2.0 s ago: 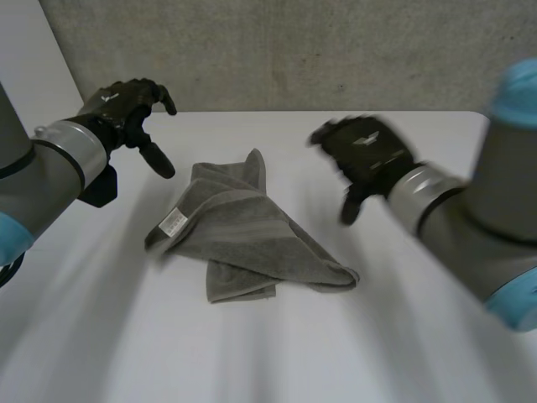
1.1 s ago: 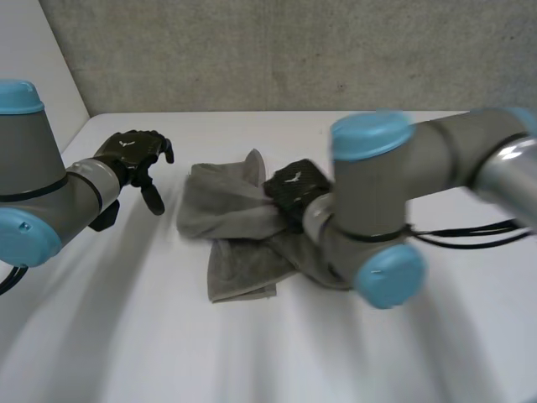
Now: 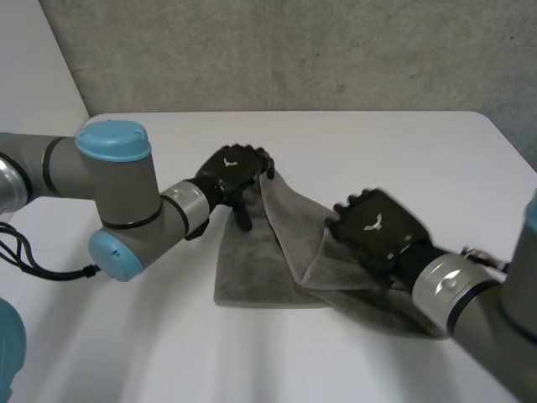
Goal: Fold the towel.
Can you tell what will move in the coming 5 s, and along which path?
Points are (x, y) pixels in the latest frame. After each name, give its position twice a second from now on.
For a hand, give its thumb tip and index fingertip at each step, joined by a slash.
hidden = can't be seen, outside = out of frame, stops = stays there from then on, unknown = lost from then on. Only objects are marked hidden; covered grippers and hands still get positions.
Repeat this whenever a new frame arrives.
gray towel: (337, 258) (337, 258) (353, 250) (355, 248) (357, 245) (336, 235) (337, 183) (327, 201) (316, 218) (307, 233) (306, 233)
left robot hand: (248, 229)/(271, 177) (222, 305)/(249, 251) (222, 316)/(243, 260) (227, 302)/(242, 263) (232, 288)/(242, 265) (211, 230)/(216, 207) (179, 156)/(186, 136) (181, 182)/(190, 162) (184, 208)/(195, 188) (185, 229)/(196, 209) (178, 226)/(188, 207)
right robot hand: (382, 282)/(329, 225) (342, 290)/(307, 251) (375, 188)/(368, 166) (414, 210)/(398, 166) (453, 233)/(428, 166) (472, 331)/(422, 269) (465, 164)/(449, 142) (447, 180)/(425, 148) (429, 197)/(402, 154) (418, 223)/(385, 172) (430, 283)/(395, 233)

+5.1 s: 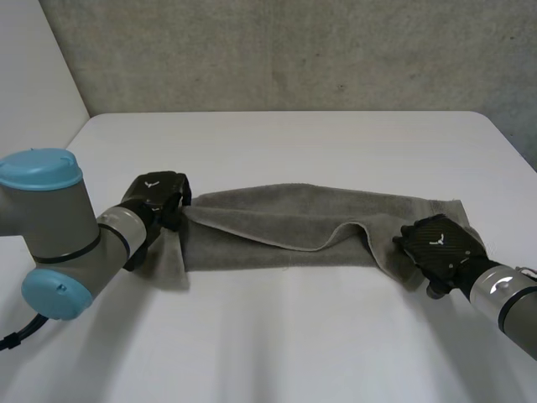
gray towel: (305, 233) (305, 233) (305, 233) (305, 233) (305, 233) (305, 233) (305, 233) (305, 233) (305, 233) (305, 233) (299, 217)
left robot hand: (177, 226)/(186, 207) (178, 230)/(187, 211) (179, 233)/(188, 212) (180, 235)/(188, 215) (180, 239)/(189, 218) (181, 240)/(190, 219) (181, 241)/(190, 220) (181, 241)/(190, 220) (182, 241)/(191, 220) (182, 241)/(191, 220) (173, 214)/(182, 193)
right robot hand: (433, 295)/(397, 245) (423, 290)/(388, 249) (419, 288)/(384, 247) (438, 253)/(408, 217) (438, 276)/(403, 234) (429, 300)/(390, 255) (428, 289)/(392, 249) (425, 283)/(390, 248) (420, 285)/(384, 250) (420, 281)/(387, 247) (422, 275)/(394, 243)

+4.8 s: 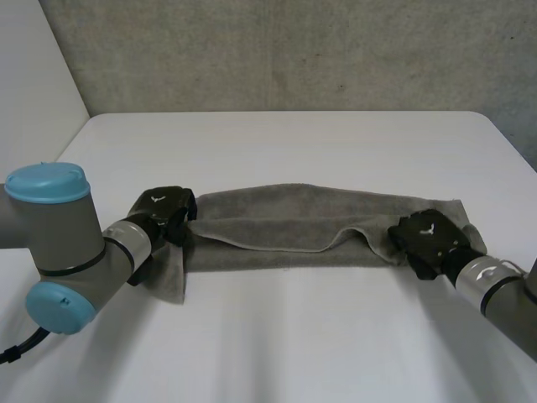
gray towel: (305, 233) (290, 193) (275, 153) (260, 113) (263, 147) (267, 180) (270, 213) (270, 223) (270, 227) (269, 223) (268, 217)
left robot hand: (182, 241)/(191, 220) (159, 172)/(169, 152) (135, 104)/(146, 83) (112, 35)/(123, 15) (122, 116)/(133, 96) (132, 197)/(143, 177) (142, 278)/(154, 258) (124, 272)/(137, 250) (118, 272)/(128, 242) (115, 271)/(122, 239) (108, 265)/(114, 240)
right robot hand: (422, 275)/(394, 243) outside outside outside outside outside (458, 238)/(443, 226) (453, 262)/(433, 228) (440, 296)/(412, 238) (434, 305)/(406, 247) (436, 293)/(415, 251)

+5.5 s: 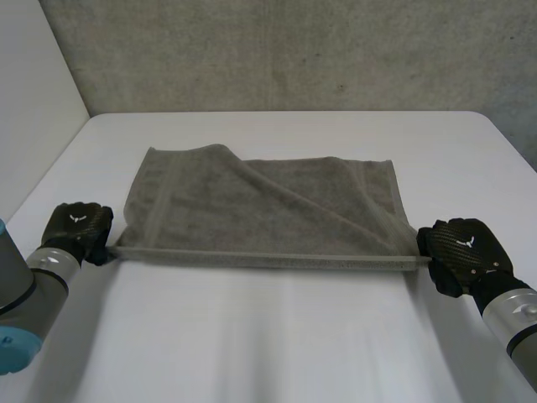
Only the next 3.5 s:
gray towel: (267, 212) (267, 207) (275, 235) (275, 238) (274, 228) (272, 219) (274, 224) (274, 224)
left robot hand: (102, 260)/(106, 241) (95, 235)/(100, 215) (53, 219)/(61, 198) (91, 201)/(101, 190) (128, 187)/(133, 175) (137, 177)/(140, 165) (136, 183)/(137, 133) (138, 233)/(140, 184)
right robot hand: (439, 281)/(424, 254) (450, 250)/(435, 227) (493, 259)/(456, 238) (441, 212)/(421, 202) (399, 191)/(384, 175) (396, 186)/(384, 165) (414, 176)/(400, 113) (425, 245)/(411, 204)

